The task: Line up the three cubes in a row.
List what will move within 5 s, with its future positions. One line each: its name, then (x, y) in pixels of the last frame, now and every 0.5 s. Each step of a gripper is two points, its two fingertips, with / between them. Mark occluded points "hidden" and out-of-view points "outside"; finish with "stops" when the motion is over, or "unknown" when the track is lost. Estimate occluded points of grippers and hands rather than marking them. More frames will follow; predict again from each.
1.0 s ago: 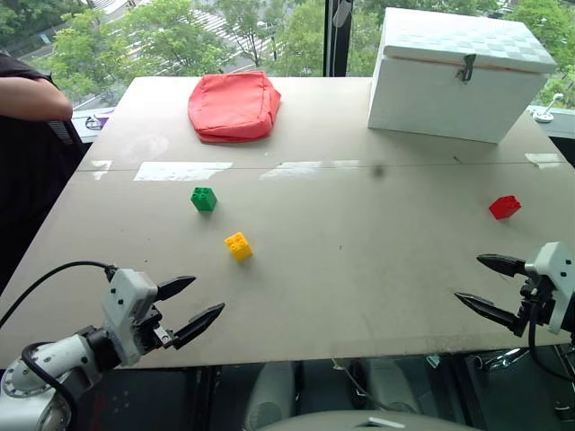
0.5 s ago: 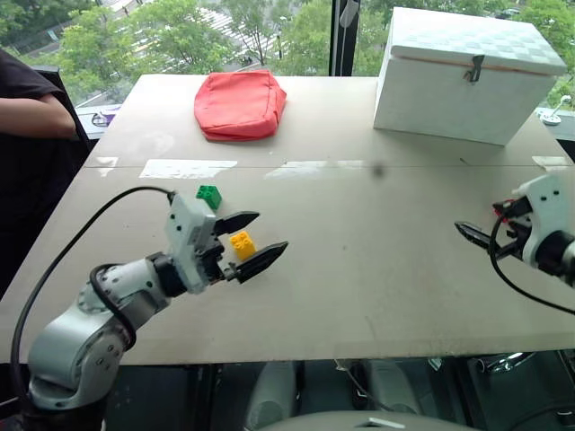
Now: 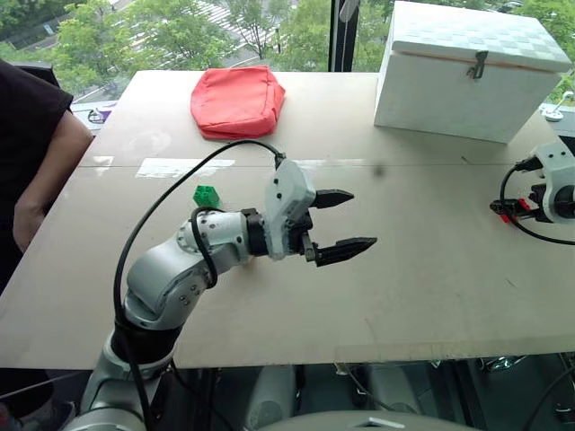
red toy block: (512, 209) (512, 209) (510, 208) (469, 208) (379, 214) (370, 215) (368, 215) (371, 215) stops
green toy block: (206, 198) (206, 198) (206, 198) (206, 198) (205, 198) (201, 198) (201, 198) (206, 196) (205, 196) (223, 181) (300, 202)
left gripper: (354, 196)/(377, 239) (363, 196)/(386, 241) (364, 196)/(387, 242) (336, 208)/(360, 251) (280, 236)/(304, 275) (271, 237)/(296, 277) (258, 239)/(285, 274) (183, 199)/(220, 214) (191, 187)/(221, 189) (223, 175)/(245, 180) (305, 196)/(315, 213)
right gripper: (516, 195)/(491, 206) (514, 197)/(491, 212) (509, 198)/(489, 213) (467, 201)/(456, 215) (377, 205)/(371, 226) (368, 203)/(365, 228) (361, 196)/(366, 230) (359, 170)/(350, 223) (383, 181)/(362, 235) (397, 186)/(370, 238) (436, 223)/(409, 270)

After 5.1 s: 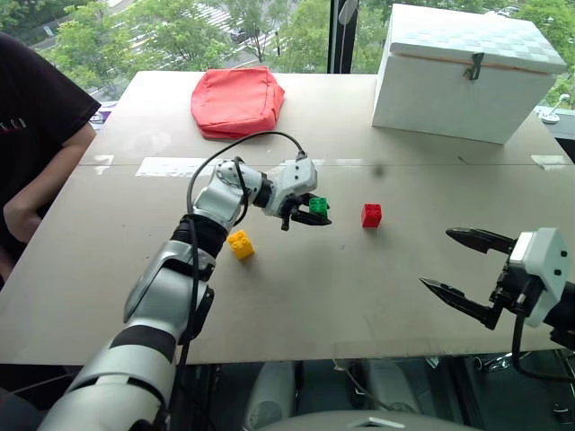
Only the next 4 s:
green toy block: (318, 208) (322, 215) (325, 216) (319, 218) (326, 217) (328, 217) (329, 217) (328, 217) (323, 218)
yellow toy block: (240, 244) (243, 243) (240, 245) (236, 246) (246, 239) (257, 225) (269, 213) (277, 216) (276, 219)
left gripper: (324, 202)/(332, 222) (325, 207)/(332, 228) (323, 201)/(328, 226) (270, 189)/(281, 219) (244, 220)/(260, 248) (257, 211)/(268, 234) (269, 203)/(275, 224) (274, 199)/(277, 226) (262, 198)/(267, 228)
right gripper: (446, 232)/(419, 277) (460, 237)/(430, 283) (459, 241)/(429, 287) (445, 234)/(419, 284) (421, 234)/(404, 286) (422, 234)/(404, 286) (424, 235)/(406, 287) (430, 240)/(410, 290) (438, 242)/(417, 291)

